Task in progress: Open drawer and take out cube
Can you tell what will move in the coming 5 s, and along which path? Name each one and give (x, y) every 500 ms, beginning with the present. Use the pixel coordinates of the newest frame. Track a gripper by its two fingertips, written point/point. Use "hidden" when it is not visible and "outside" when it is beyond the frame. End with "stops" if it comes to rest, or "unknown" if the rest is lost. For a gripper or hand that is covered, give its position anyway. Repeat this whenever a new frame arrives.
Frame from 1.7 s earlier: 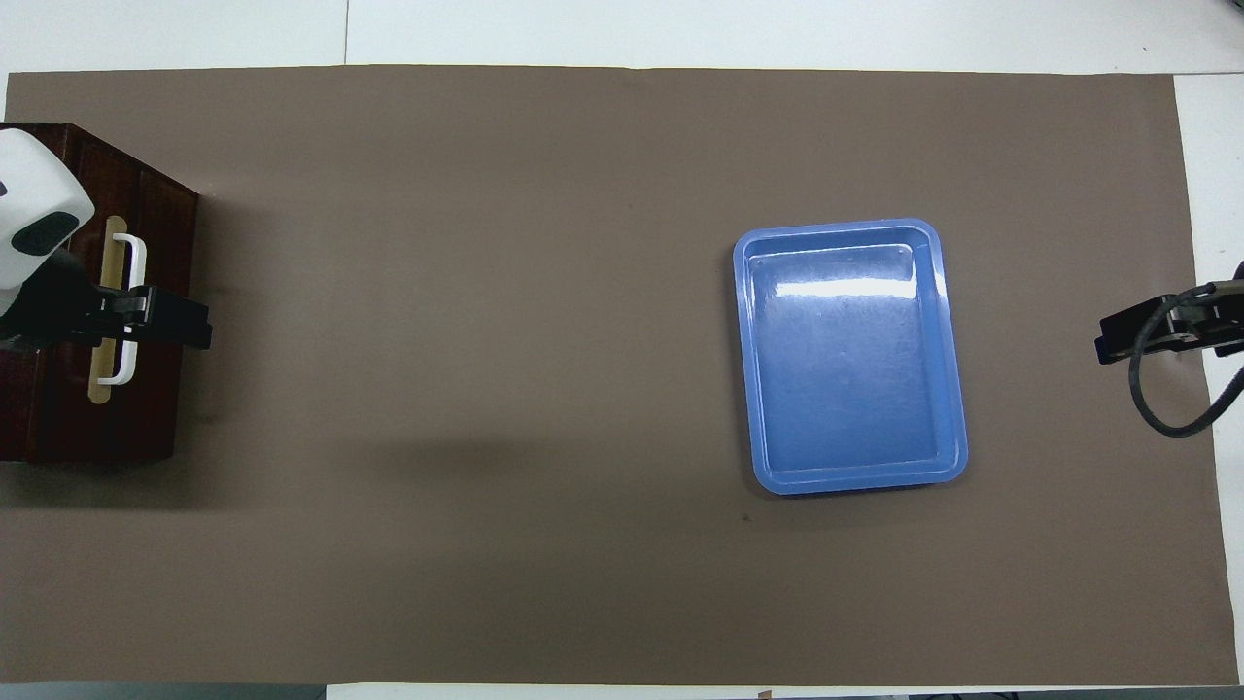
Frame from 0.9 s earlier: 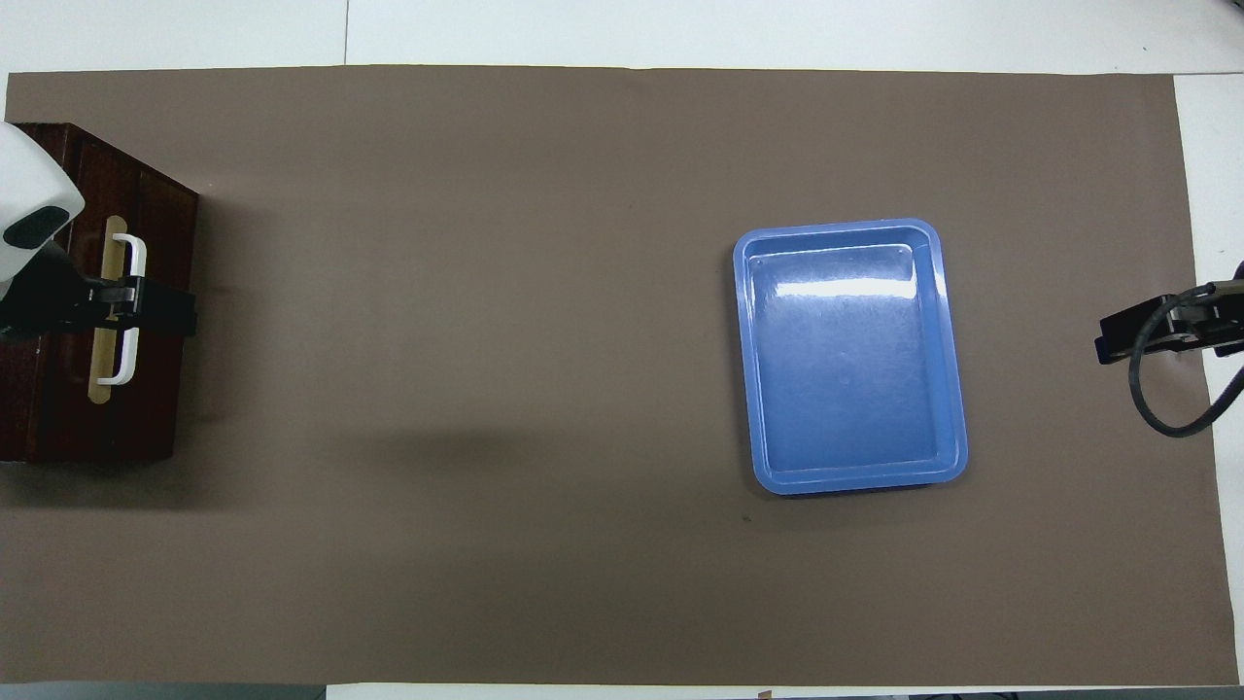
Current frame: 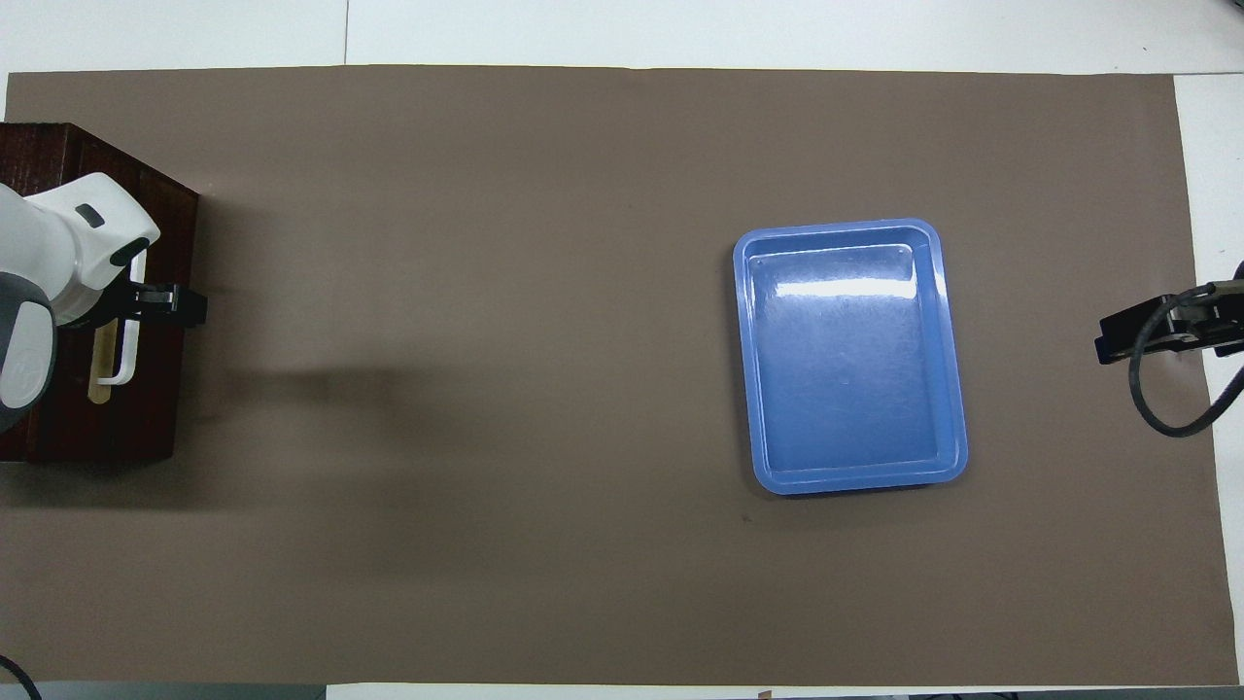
wooden drawer with white handle: (89, 301) (89, 301) (92, 301) (115, 300) (144, 301) stops
robot's left gripper: (188, 317)/(95, 313) (205, 309)/(119, 304) (222, 324)/(139, 317) (289, 327)/(209, 312) (337, 339)/(259, 318) (331, 345)/(251, 323) (293, 320)/(201, 303) (168, 290)/(72, 319) (128, 284)/(73, 360) (122, 277)/(100, 359) (162, 275)/(150, 355)

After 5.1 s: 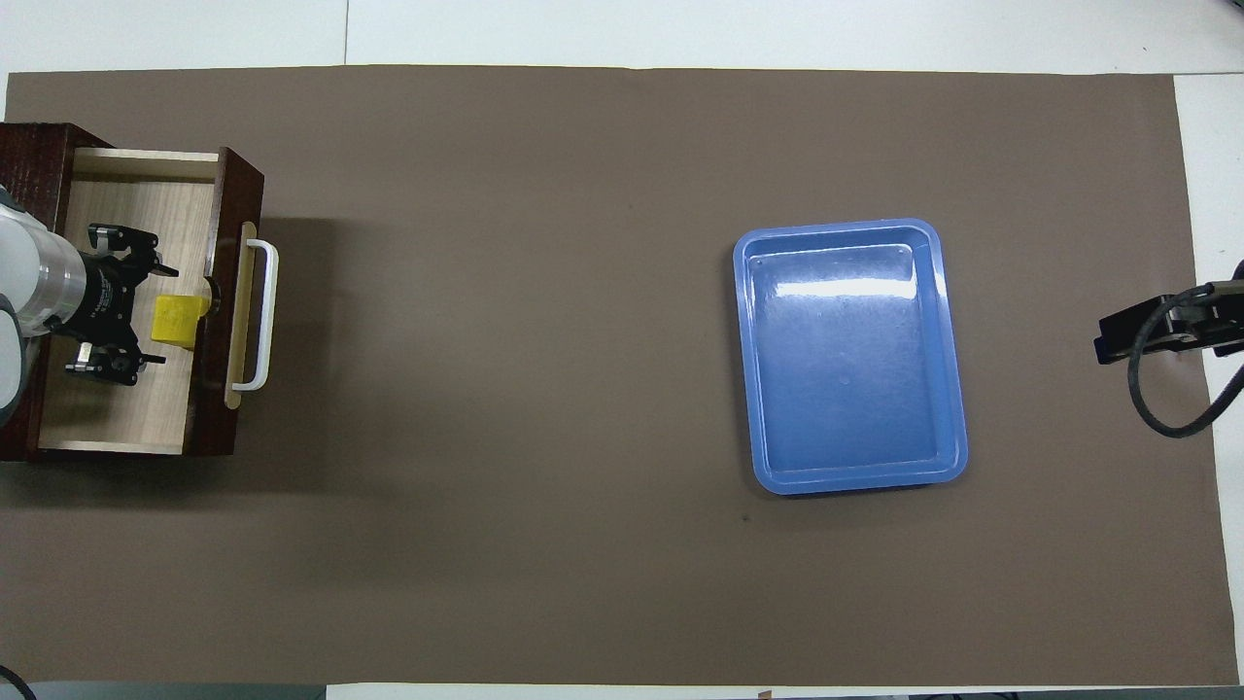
yellow cube: (181, 321) (179, 319) (161, 301) (201, 256) (454, 303) (549, 318) (564, 315) (566, 315) (570, 318) (575, 322) (577, 326)
robot's left gripper: (168, 277)/(156, 356) (175, 289)/(166, 351) (148, 280)/(142, 327) (184, 225)/(176, 280) (441, 277)/(441, 331) (535, 297)/(538, 347) (537, 291)/(541, 340) (538, 291)/(542, 341) (547, 296)/(550, 346) stops
robot's right gripper: (1216, 342)/(1106, 349) (1215, 341)/(1105, 349) (1215, 341)/(1105, 349) (1207, 343)/(1098, 347) (1062, 380)/(969, 338) (836, 365)/(788, 284) (716, 373)/(691, 289) (646, 375)/(629, 294) (617, 363)/(603, 281) (596, 371)/(581, 288) (594, 368)/(578, 284)

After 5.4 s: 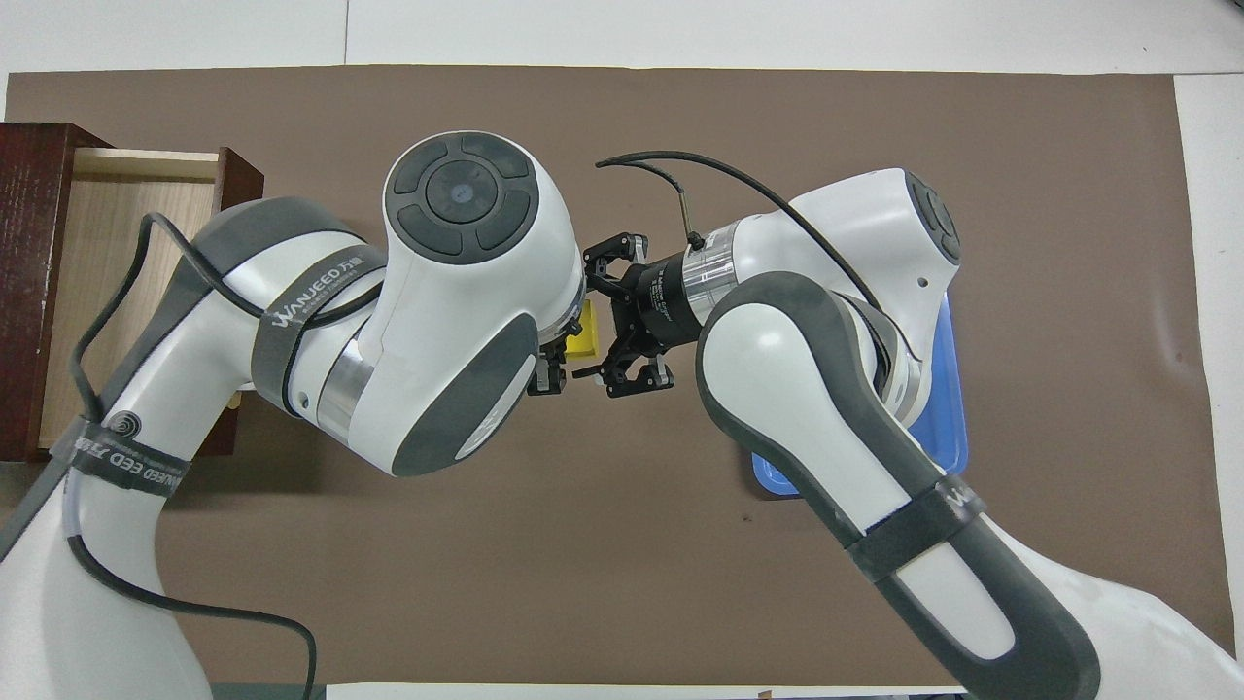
wooden drawer with white handle: (150, 301) (150, 301) (150, 301) (150, 301) (150, 301) (150, 301) (150, 301) (142, 303) (112, 302) (89, 301) (89, 301)
yellow cube: (577, 329) (575, 327) (575, 327) (576, 326) (597, 311) (692, 272) (790, 311) (807, 376) (813, 414) (814, 434) (815, 435)
robot's left gripper: (550, 306)/(553, 355) (547, 306)/(552, 355) (547, 305)/(552, 355) (548, 304)/(552, 355) (523, 274)/(531, 360) (404, 264)/(404, 343) (314, 252)/(301, 329) (244, 251)/(224, 327) (159, 246)/(129, 321) (120, 247)/(88, 321) (193, 209)/(152, 284)
robot's right gripper: (580, 371)/(566, 298) (576, 356)/(569, 304) (575, 355)/(569, 305) (576, 354)/(569, 304) (583, 348)/(577, 298) (704, 291)/(702, 242) (798, 335)/(794, 291) (816, 395)/(807, 354) (819, 437)/(809, 397) (819, 457)/(810, 417) (821, 455)/(812, 415)

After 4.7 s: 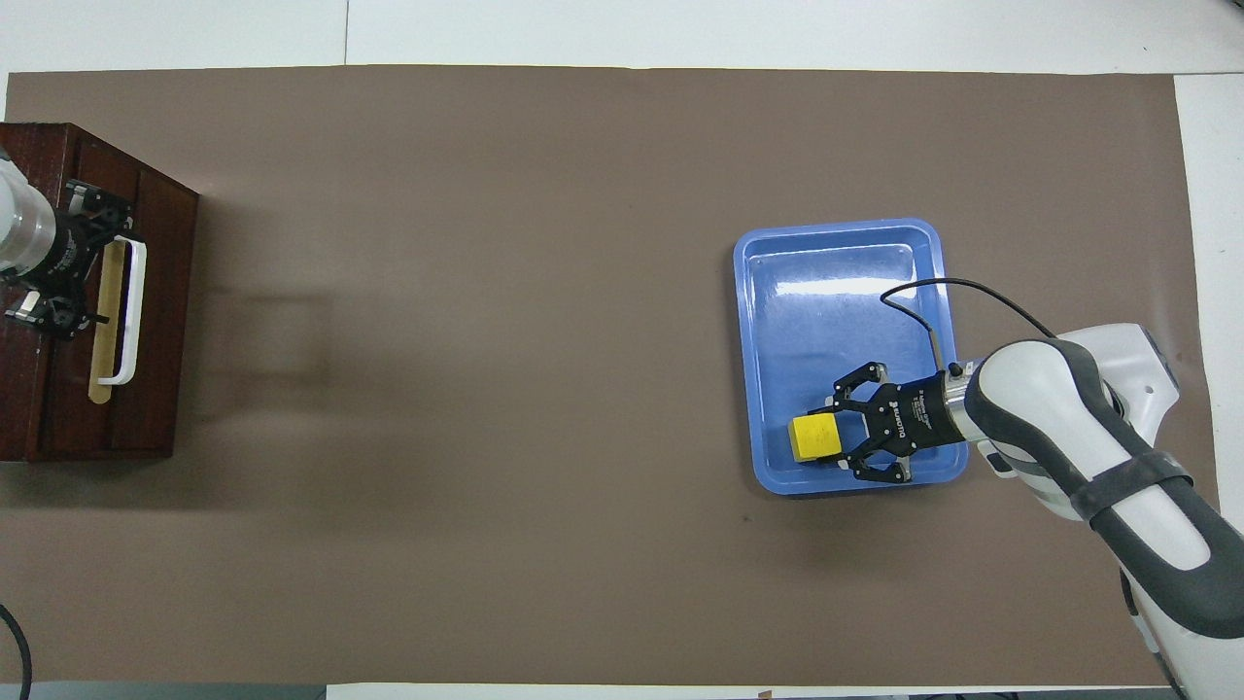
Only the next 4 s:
robot's left gripper: (131, 241)/(98, 315) (219, 199)/(167, 272) (273, 241)/(180, 283) (186, 309)/(79, 318) (160, 312)/(54, 324) (131, 303)/(23, 316) (147, 305)/(39, 317) (164, 308)/(60, 320) (166, 308)/(63, 320)
robot's right gripper: (819, 457)/(810, 417) (826, 459)/(814, 406) (844, 429)/(827, 357) (926, 387)/(878, 322) (1034, 342)/(957, 307) (1173, 334)/(1065, 329) (1242, 328)/(1125, 343) (1168, 312)/(1067, 323) (1176, 315)/(1073, 326)

